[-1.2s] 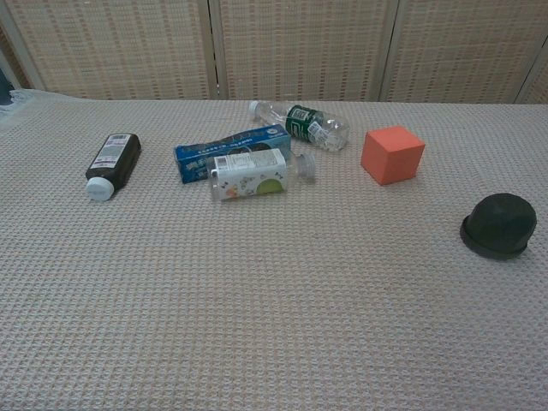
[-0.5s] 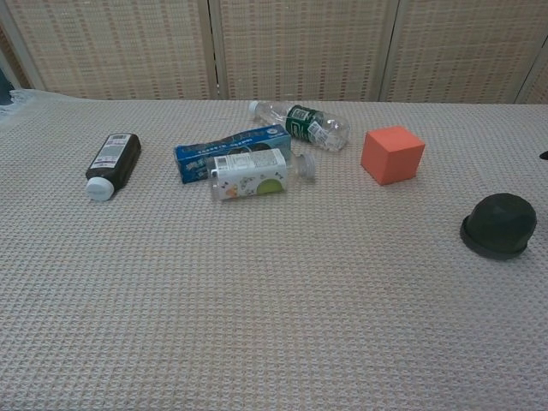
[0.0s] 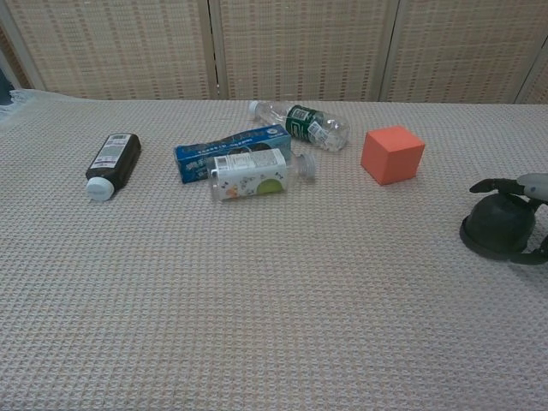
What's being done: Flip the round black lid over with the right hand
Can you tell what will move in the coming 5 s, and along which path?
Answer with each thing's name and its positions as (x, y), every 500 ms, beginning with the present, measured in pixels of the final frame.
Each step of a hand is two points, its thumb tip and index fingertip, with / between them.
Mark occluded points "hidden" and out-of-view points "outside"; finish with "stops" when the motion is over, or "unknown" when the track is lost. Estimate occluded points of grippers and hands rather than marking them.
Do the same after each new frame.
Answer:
black domed lid: (501, 223) (496, 221) (497, 222) (497, 190) (514, 151) (540, 155) (533, 150) (527, 142) (543, 146) (521, 190) (514, 218)
round black dice tray: (494, 236) (492, 237) (492, 236) (489, 203) (507, 165) (533, 169) (527, 165) (521, 157) (542, 158) (516, 205) (509, 234)
right robot hand: (510, 259)/(469, 190) (500, 255)/(457, 191) (499, 253)/(465, 209) (496, 223)/(465, 176) (515, 187)/(483, 136) (543, 191)/(510, 141) (535, 188)/(503, 135) (527, 179)/(498, 126) (544, 180)/(524, 131) (524, 224)/(491, 179) (518, 252)/(482, 209)

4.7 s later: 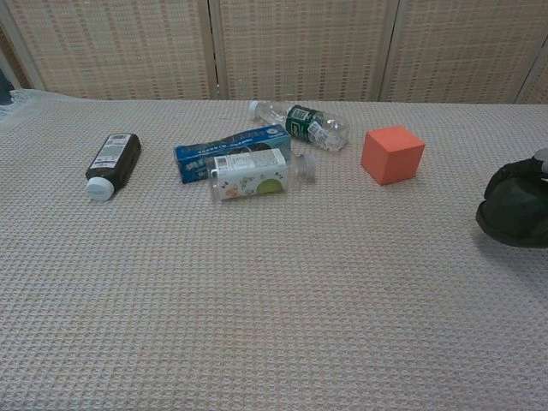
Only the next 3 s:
black domed lid: (516, 208) (512, 225) (514, 218) (514, 218) (515, 219) (516, 191) (546, 253)
round black dice tray: (511, 223) (508, 241) (506, 235) stops
right robot hand: (520, 241)/(485, 198) (517, 259)/(480, 217) (522, 240)/(483, 196) (539, 235)/(489, 174) (538, 229)/(498, 189) (541, 200)/(509, 158) outside

